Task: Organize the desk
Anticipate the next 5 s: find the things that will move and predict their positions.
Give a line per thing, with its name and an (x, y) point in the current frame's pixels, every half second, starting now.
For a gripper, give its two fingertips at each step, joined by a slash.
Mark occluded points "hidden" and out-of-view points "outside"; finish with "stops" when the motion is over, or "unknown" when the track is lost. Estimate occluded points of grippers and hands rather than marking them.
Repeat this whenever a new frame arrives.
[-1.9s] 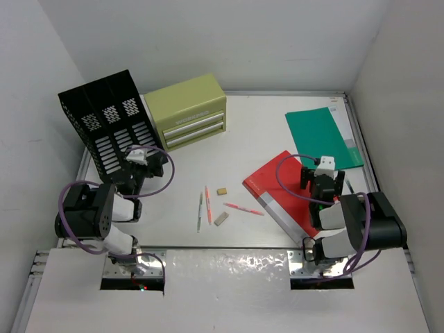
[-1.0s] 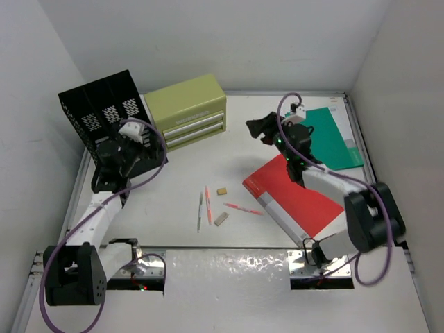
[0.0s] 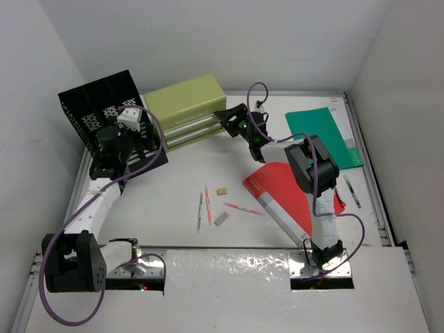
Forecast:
green upper drawer: (192, 123) (192, 123) (192, 123) (192, 123) (192, 123) (194, 126) (197, 130) stops
robot's left gripper: (130, 125)/(154, 131) (132, 127)/(155, 133) (132, 126)/(155, 133) (132, 127)/(156, 133) (132, 123)/(156, 129) (130, 109)/(154, 115) (129, 109)/(153, 115) (129, 108)/(153, 114) (121, 115)/(147, 121) (127, 131)/(152, 139) (128, 131)/(153, 139)
robot's right gripper: (216, 112)/(221, 121) (215, 113)/(219, 120) (214, 112)/(217, 118) (214, 113)/(215, 116) (215, 115)/(216, 116) (219, 121)/(219, 121) (226, 133)/(226, 134) (228, 131)/(233, 136) (208, 179)/(220, 170) (242, 214)/(250, 200) (249, 210)/(249, 209)

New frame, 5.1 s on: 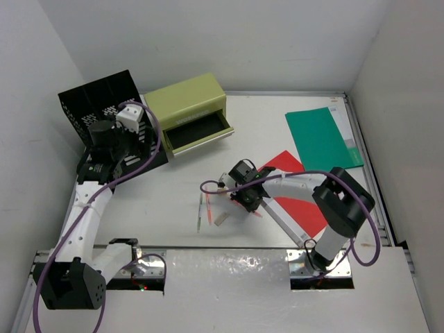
pale green pen: (200, 212) (200, 212) (200, 212) (200, 212) (200, 212) (199, 212) (193, 209) (180, 196) hidden hidden hidden
robot's left gripper: (128, 131)/(153, 139) (132, 134)/(156, 143) (134, 147)/(156, 158) (144, 155)/(161, 166) (193, 187)/(200, 202) (197, 194)/(205, 209) (197, 199)/(199, 204) (186, 198)/(186, 199) (198, 123)/(199, 125) (193, 113)/(206, 130) (205, 140)/(218, 159)
robot's right gripper: (250, 209)/(250, 208) (238, 159)/(238, 159) (198, 130)/(198, 129) (204, 131)/(204, 113) (249, 136)/(269, 126) (257, 144)/(278, 136) (260, 144)/(281, 137) (262, 146)/(282, 138) (260, 153)/(279, 144) (263, 153)/(283, 145) (266, 152)/(287, 145)

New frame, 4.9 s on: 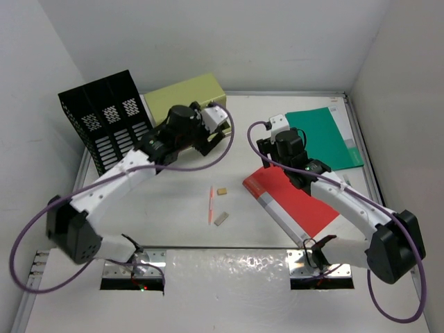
orange pen: (210, 205) (210, 205) (206, 205) (201, 204) hidden hidden (206, 135) stops
teal and black pen: (352, 191) (352, 191) (352, 191) (352, 191) hidden hidden (352, 191) (352, 191) (352, 191) (348, 190) (342, 194)
red pen: hidden hidden hidden hidden (337, 193) (337, 193) (337, 193) (337, 193) (337, 193) (326, 190) (324, 190)
small tan eraser: (221, 191) hidden hidden (225, 193) (230, 195) stops
robot's left gripper: (201, 122)/(216, 141) (204, 180)/(214, 199) (204, 190)/(211, 205) (203, 201)/(204, 202) (204, 156)/(206, 158) (199, 114)/(200, 115) (192, 106)/(202, 120) (188, 107)/(200, 122) (185, 114)/(198, 128) (183, 118)/(195, 132) (182, 118)/(195, 132)
robot's right gripper: (266, 153)/(286, 145) (265, 153)/(285, 146) (265, 156)/(285, 149) (266, 157)/(286, 150) (283, 154)/(302, 154) (293, 154)/(312, 157) (329, 161)/(350, 167) (344, 175)/(362, 182) (344, 177)/(355, 182) (350, 180)/(351, 181) (343, 184)/(344, 184)

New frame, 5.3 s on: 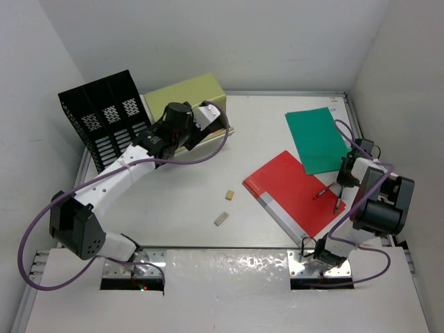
teal and black pen: (339, 197) (324, 164) hidden hidden hidden (203, 137) (203, 137) (203, 137) (203, 137) (203, 137) hidden
red pen: (324, 190) (324, 190) (325, 190) (326, 189) (325, 189) (324, 190) (325, 190) (327, 189) hidden hidden (194, 129)
robot's left gripper: (183, 120)/(195, 134) (181, 120)/(193, 134) (141, 110)/(157, 121) (123, 116)/(141, 124) (126, 119)/(144, 128) (133, 120)/(149, 130) (135, 124)/(151, 134) (134, 124)/(149, 134) (131, 122)/(146, 131) (120, 123)/(137, 131) (116, 120)/(133, 128)
robot's right gripper: (343, 185)/(344, 185) (342, 149)/(343, 149) (245, 101)/(246, 101) (187, 125)/(187, 124) (189, 122)/(197, 99) (302, 147)/(326, 150) (314, 184)/(329, 193) (327, 191)/(327, 192) (330, 159)/(331, 159) (214, 100)/(214, 100) (200, 127)/(198, 122)

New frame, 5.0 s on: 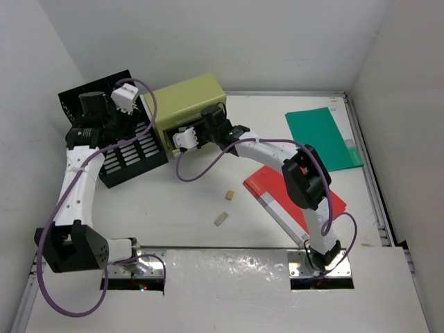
green upper drawer: (198, 133) (198, 133) (198, 133) (198, 133) (198, 133) (198, 133) (197, 132) (194, 126) (192, 123) stops
robot's left gripper: (116, 120)/(133, 128) (125, 103)/(142, 111) (143, 87)/(159, 94) (145, 91)/(161, 97) stops
robot's right gripper: (200, 127)/(198, 122) (205, 118)/(206, 114) (212, 148)/(212, 147) (203, 135)/(203, 135) (213, 140)/(213, 140) (213, 146)/(213, 146) (209, 144)/(209, 144) (204, 131)/(205, 131) (203, 126)/(203, 125) (202, 125)/(203, 124) (204, 130)/(205, 130)

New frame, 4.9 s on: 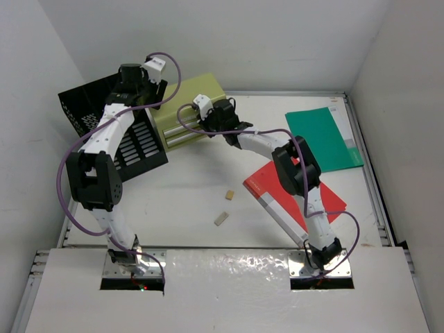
green lower drawer: (194, 133) (194, 133) (194, 133) (194, 133) (194, 133) (194, 131) (194, 132) (198, 141) (200, 145) stops
robot's right gripper: (202, 126)/(202, 125) (212, 151)/(217, 137) (212, 146)/(213, 131) (206, 141)/(204, 129) (203, 137)/(200, 126) (200, 131)/(199, 124) (202, 130)/(201, 128) (210, 148)/(210, 146) (211, 155)/(216, 138) (210, 175)/(218, 152) (225, 202)/(231, 186)

